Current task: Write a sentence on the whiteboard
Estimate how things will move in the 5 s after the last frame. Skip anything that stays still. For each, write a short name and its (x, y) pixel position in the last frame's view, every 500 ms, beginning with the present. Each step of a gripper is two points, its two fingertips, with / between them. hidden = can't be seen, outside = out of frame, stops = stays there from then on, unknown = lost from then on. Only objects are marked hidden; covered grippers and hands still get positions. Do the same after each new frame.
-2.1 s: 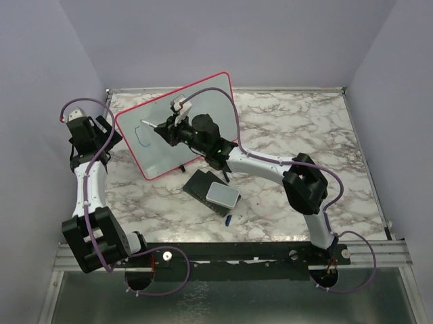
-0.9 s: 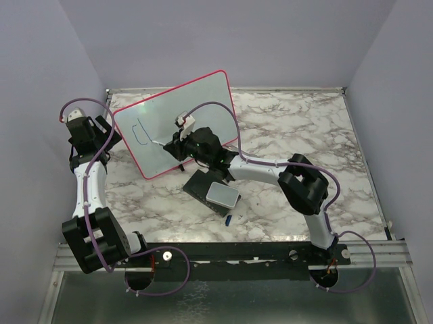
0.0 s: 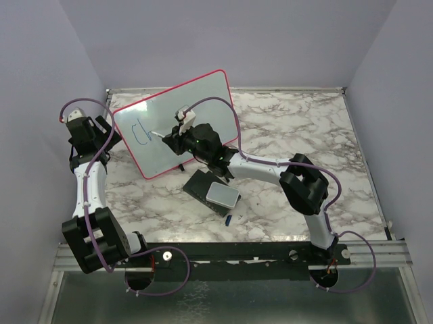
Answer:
white marker pen: (164, 137) (167, 140) (170, 144) (172, 142) (173, 139) stops
robot's right gripper: (164, 137)/(166, 136) (167, 139)/(168, 139) (170, 144)/(171, 143) (171, 144)/(172, 143) (172, 137)/(173, 136) stops

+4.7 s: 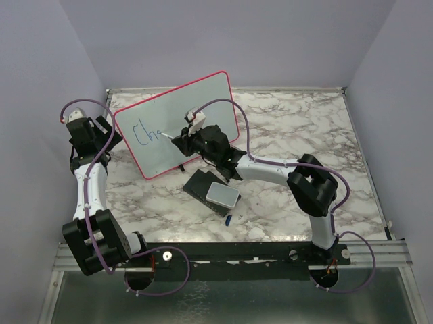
robot's right gripper: (174, 139)/(175, 138) (174, 138)/(175, 137) (174, 138)/(175, 137) (174, 137)/(175, 137) (172, 137)/(173, 136) (172, 138)/(173, 137) (174, 143)/(175, 142) (180, 145)/(181, 144) (179, 139)/(180, 138) stops

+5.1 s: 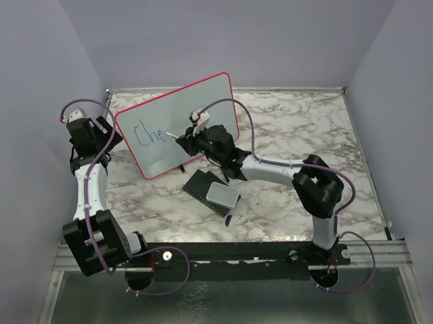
white marker pen: (178, 138) (178, 139) (179, 139) (179, 139) (179, 136) (179, 139) (179, 141) (183, 143) (188, 141) (191, 136) (189, 134)
robot's right gripper: (177, 139)/(178, 138) (178, 140)/(180, 139) (179, 139)/(180, 139) (179, 138)/(181, 137) (179, 136)/(180, 135) (177, 136)/(178, 135) (179, 141)/(180, 141) (183, 143)/(184, 142) (188, 142)/(190, 141) (192, 138)/(193, 137) (188, 137)/(189, 136)

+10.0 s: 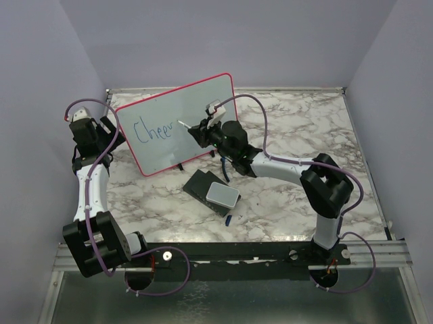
white marker pen: (190, 128) (189, 130) (188, 131) (189, 134) (191, 137) (192, 138) (190, 138) (189, 141) (190, 146) (197, 139) (201, 134)
robot's right gripper: (189, 129)/(191, 128) (189, 130)/(190, 129) (187, 130)/(188, 129) (189, 134)/(190, 133) (191, 136)/(192, 135) (192, 138)/(193, 137) (190, 138)/(192, 137) (188, 138)/(189, 137) (187, 146)/(188, 145) (193, 139)/(195, 138) (200, 135)/(201, 134)

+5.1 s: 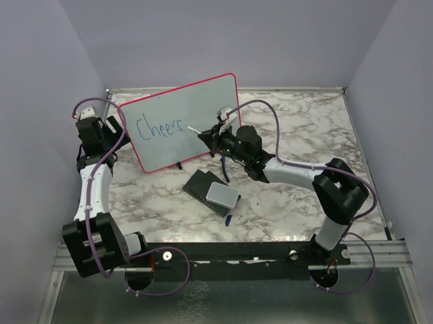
white marker pen: (200, 134) (200, 130) (203, 128) (205, 127) (210, 127) (208, 123) (206, 122) (206, 126) (209, 132) (210, 129) (211, 125)
robot's right gripper: (199, 134)/(200, 133) (198, 129)/(199, 129) (203, 128)/(204, 128) (205, 127)/(206, 127) (208, 128)/(210, 128) (208, 124)/(209, 123) (204, 121)/(206, 121) (205, 125)/(206, 124) (208, 133)/(209, 132) (211, 130)/(212, 130) (210, 125)/(211, 125)

